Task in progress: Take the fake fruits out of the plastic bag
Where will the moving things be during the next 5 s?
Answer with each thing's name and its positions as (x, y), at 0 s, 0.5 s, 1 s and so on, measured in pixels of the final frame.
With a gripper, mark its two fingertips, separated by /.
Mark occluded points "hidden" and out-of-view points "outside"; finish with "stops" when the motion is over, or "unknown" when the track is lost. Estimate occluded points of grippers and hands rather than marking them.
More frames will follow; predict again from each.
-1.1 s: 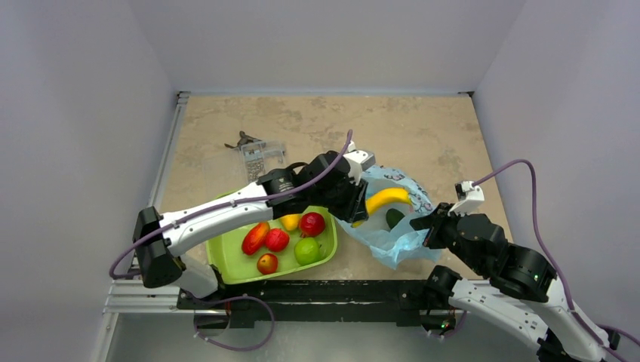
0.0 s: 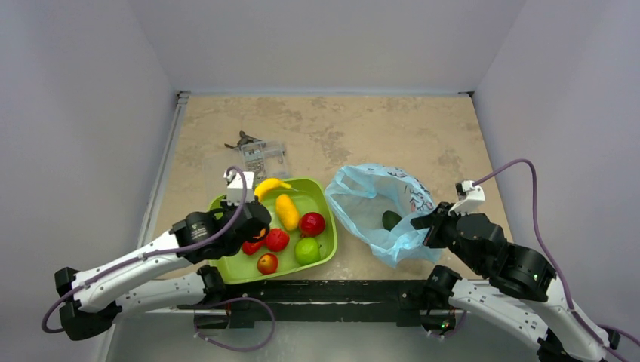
yellow banana: (270, 189) (246, 207) (240, 222) (238, 237) (238, 235) (238, 235) (238, 235) hidden hidden (238, 235) (238, 235)
dark green avocado: (392, 220) (392, 220) (392, 220) (392, 220) (392, 220) (392, 220) hidden hidden hidden (404, 199) (356, 195)
light blue plastic bag: (384, 213) (384, 213) (384, 213) (384, 213) (385, 213) (388, 214) (390, 214) (395, 215) (395, 216) (392, 214) (393, 204)
robot's left gripper: (248, 217)/(255, 217) (231, 240)/(238, 238) (228, 252)/(247, 245) (259, 230)/(286, 225) (351, 206)/(370, 212) (387, 217)/(402, 223) (392, 214)/(413, 223) (383, 218)/(408, 228) (386, 223)/(400, 228) (393, 197)/(407, 202) (352, 193)/(364, 202)

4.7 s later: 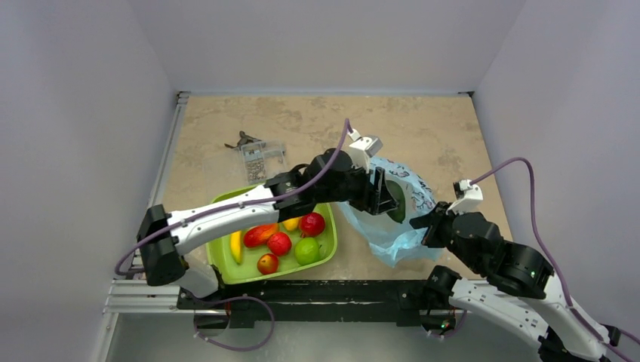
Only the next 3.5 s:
dark green avocado: (395, 201) (321, 190) hidden hidden hidden (266, 214) stops
light blue plastic bag: (391, 211) (395, 197) (414, 187) (415, 190) (400, 202) (405, 211) (427, 216) (443, 220)
robot's left gripper: (384, 197)/(397, 203) (312, 186)/(325, 195) (241, 217)/(258, 221) (241, 214)/(259, 215) (248, 214)/(262, 203) (249, 225)/(265, 206) (247, 218)/(267, 196) (225, 180)/(244, 170)
robot's right gripper: (412, 220)/(412, 220) (419, 197)/(419, 197) (425, 177)/(425, 177) (397, 193)/(417, 193) (395, 192)/(425, 193) (418, 182)/(454, 188) (441, 177)/(476, 182) (471, 156)/(502, 162)

